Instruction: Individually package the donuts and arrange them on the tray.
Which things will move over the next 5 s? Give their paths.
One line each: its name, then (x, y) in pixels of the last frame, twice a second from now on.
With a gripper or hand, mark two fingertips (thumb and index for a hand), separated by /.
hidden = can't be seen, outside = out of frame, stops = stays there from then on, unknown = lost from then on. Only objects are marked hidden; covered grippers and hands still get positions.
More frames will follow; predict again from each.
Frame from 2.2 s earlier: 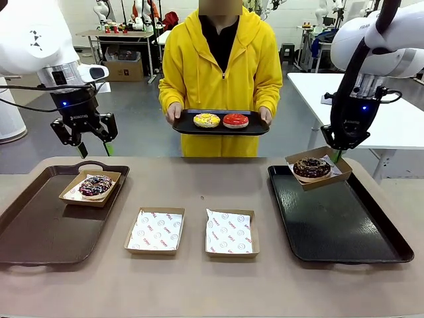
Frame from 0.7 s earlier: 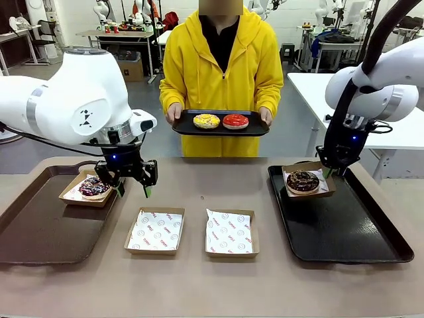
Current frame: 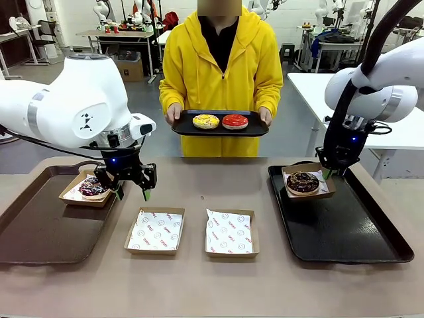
chocolate sprinkle donut: (303, 184) (300, 182) (295, 181) stops
paper-lined cardboard box: (309, 182) (306, 180) (301, 179) stops
paper-lined cardboard box: (156, 231) (156, 231) (156, 231) (156, 231) (156, 231) (156, 231) (156, 231) (158, 205) (139, 150) (143, 136) (146, 136)
hand on the left: (177, 119)/(176, 125) (177, 119)/(176, 126) (177, 119)/(176, 126) (178, 119)/(176, 126) (178, 119)/(176, 126) (177, 119)/(176, 125) (177, 118)/(176, 125) (177, 117)/(175, 124) (176, 117)/(175, 123) (175, 115)/(173, 122) (175, 109)/(169, 119)
robot's left gripper: (148, 198)/(123, 198) (146, 206)/(121, 206) (146, 212)/(121, 211) (147, 221)/(122, 220) (144, 225)/(127, 224) (140, 225)/(135, 225) (138, 224)/(138, 224) (139, 193)/(138, 193) (118, 140)/(117, 140) (124, 126)/(124, 126) (127, 126)/(126, 126)
robot's right gripper: (326, 177)/(326, 177) (323, 175)/(323, 175) (319, 175)/(318, 175) (315, 174)/(315, 174) (316, 175)/(314, 174) (323, 176)/(309, 173) (331, 173)/(305, 167) (341, 166)/(317, 155) (390, 165)/(384, 140) (409, 184)/(421, 159) (408, 187)/(420, 161)

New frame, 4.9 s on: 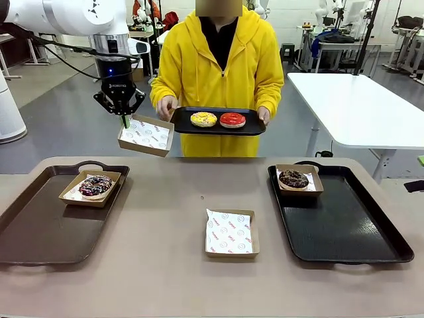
paper-lined cardboard box: (146, 136) (146, 136) (146, 136) (146, 136) (146, 136) (146, 137) (146, 137) (145, 136) (107, 121) (81, 132) (62, 150)
yellow sprinkle donut: (203, 119) (189, 119) (175, 119) (161, 119) (150, 138) (151, 138) (152, 138) (151, 137) (115, 124) (91, 135) (71, 152)
red glazed donut: (233, 120) (232, 121) (232, 121) (231, 122) (233, 123) (227, 124) (220, 125) (217, 124) (228, 123) (234, 124) (238, 124)
small black serving tray: (218, 121) (218, 122) (217, 122) (217, 123) (219, 124) (212, 125) (206, 126) (204, 126) (213, 125) (219, 125) (224, 126)
hand on the left: (174, 109)/(168, 119) (177, 112)/(170, 120) (180, 114)/(172, 120) (183, 117)/(174, 121) (173, 136)/(162, 146) (166, 129)/(159, 138) (160, 122)/(156, 129) (158, 120)/(155, 126) (168, 120)/(165, 127) (174, 121)/(171, 128) (178, 121)/(176, 128)
hand on the right: (261, 119)/(264, 125) (260, 119)/(263, 125) (259, 120)/(263, 126) (258, 120)/(262, 126) (260, 120)/(263, 126) (253, 121)/(257, 127) (247, 122)/(251, 128) (245, 121)/(249, 127) (256, 121)/(260, 127) (262, 121)/(266, 127) (267, 121)/(270, 127)
robot's left gripper: (127, 126)/(126, 126) (127, 126)/(126, 126) (127, 126)/(126, 126) (127, 126)/(126, 126) (126, 126)/(126, 126) (127, 126)/(126, 126) (127, 126)/(126, 126) (126, 126)/(126, 126) (91, 106)/(90, 106) (43, 132)/(42, 132) (28, 153)/(27, 153)
robot's right gripper: (408, 187)/(419, 162) (408, 186)/(420, 161) (408, 186)/(420, 161) (408, 186)/(420, 161) (408, 186)/(420, 161) (408, 186)/(420, 161) (408, 186)/(420, 161) (408, 185)/(419, 160) (372, 161)/(367, 138) (309, 181)/(285, 170) (295, 185)/(269, 178)

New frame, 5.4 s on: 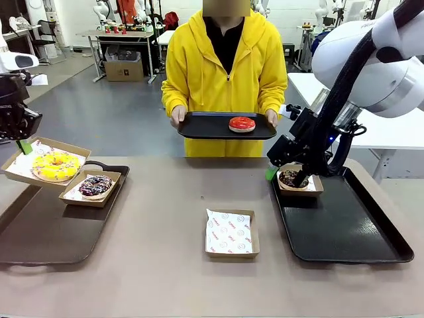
paper-lined cardboard box: (46, 164) (35, 173) (24, 183) (15, 194) (12, 208) (13, 209) (19, 216) (26, 221) (30, 225) (33, 230) (33, 232)
yellow sprinkle donut: (56, 166) (43, 176) (31, 185) (20, 196) (17, 211) (18, 212) (26, 218) (34, 224) (38, 227) (39, 231) (39, 233)
robot's left gripper: (28, 153)/(27, 153) (28, 153)/(27, 153) (6, 165)/(5, 165) outside outside outside outside outside (7, 218)/(6, 218) (15, 217)/(4, 218) (22, 213)/outside
robot's right gripper: (295, 185)/(269, 178) (295, 186)/(268, 179) (286, 193)/(251, 191) (280, 215)/(244, 213) (270, 227)/(235, 226) (272, 227)/(238, 226) (274, 233)/(240, 230) (270, 236)/(237, 234) (267, 237)/(234, 234) (264, 239)/(234, 237) (257, 240)/(241, 239)

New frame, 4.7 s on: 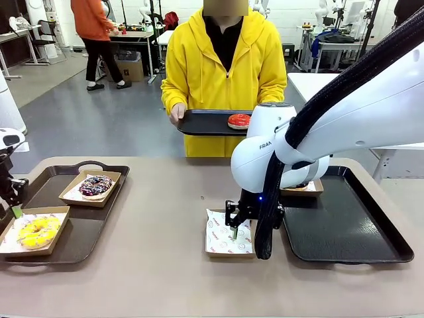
paper-lined cardboard box: (231, 233) (229, 233) (226, 233) (228, 202) (230, 171) (230, 151) stops
red glazed donut: (240, 121) (240, 122) (240, 122) (239, 123) (238, 123) (238, 124) (236, 123) (233, 126) (229, 131) (229, 140) (231, 146)
hand on the left: (181, 119)/(179, 125) (181, 119)/(179, 126) (180, 119)/(178, 126) (179, 119)/(177, 126) (179, 120)/(177, 126) (184, 120)/(183, 125) (215, 119)/(219, 117) (234, 121)/(240, 117) (236, 125)/(237, 129) (240, 132)/(238, 144) (212, 112)/(209, 120)
robot's left gripper: (18, 216)/(2, 218) (26, 213)/outside (29, 212)/outside (22, 204)/outside outside outside outside stops
robot's right gripper: (262, 241)/(236, 239) (253, 240)/(244, 239) (249, 239)/(248, 239) (250, 228)/(249, 228) (260, 173)/(259, 173) (252, 153)/(251, 153) (252, 149)/(252, 149) stops

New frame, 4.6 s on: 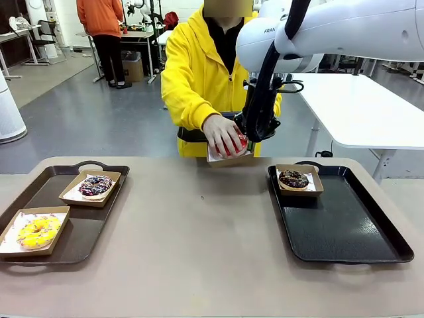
paper-lined cardboard box: (231, 148) (231, 148) (248, 142) (297, 166) (336, 186) (336, 192) (336, 194) (335, 202) (333, 210) (332, 215) (331, 216)
red glazed donut: (233, 144) (231, 146) (245, 141) (292, 166) (330, 188) (329, 194) (330, 196) (329, 204) (328, 212) (327, 217) (327, 218)
small black serving tray: (224, 128) (221, 128) (208, 127) (203, 128) (202, 127) (221, 124) (258, 114) (284, 108) (309, 102) (331, 105) (350, 113)
hand on the left: (243, 136)/(241, 149) (204, 106)/(201, 113) (166, 123)/(162, 129) (160, 124)/(156, 130) (157, 124)/(154, 130) (176, 123)/(175, 130) (225, 118)/(224, 124) (269, 116)/(266, 122) (312, 114)/(309, 120) (344, 119)/(340, 124) (361, 127)/(362, 133)
hand on the right: (266, 123)/(269, 129) (263, 123)/(266, 129) (253, 121)/(256, 127) (249, 122)/(252, 127) (247, 123)/(251, 127) (259, 116)/(264, 121) (280, 101)/(286, 103) (287, 95)/(294, 95) (294, 89)/(302, 87) (312, 93)/(319, 90) (328, 102)/(337, 97)
robot's right gripper: (252, 148)/(251, 148) (252, 148)/(251, 148) (270, 141)/(270, 141) (337, 157)/(336, 157) (362, 190)/(361, 190) (360, 194)/(359, 193) (360, 194)/(360, 194) (360, 196)/(359, 196) (357, 212)/(357, 212) (356, 218)/(356, 218) (356, 219)/(356, 219)

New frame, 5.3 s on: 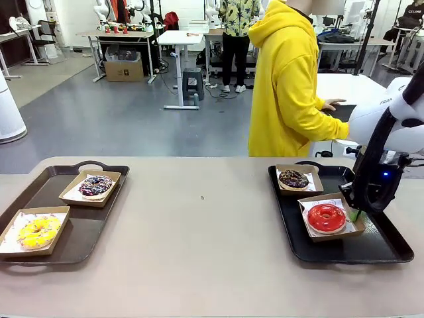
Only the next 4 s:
robot's right gripper: (355, 219)/(355, 219) (362, 217)/(348, 215) (369, 218)/(341, 214) (371, 218)/(339, 212) (389, 181)/(373, 159) outside outside stops

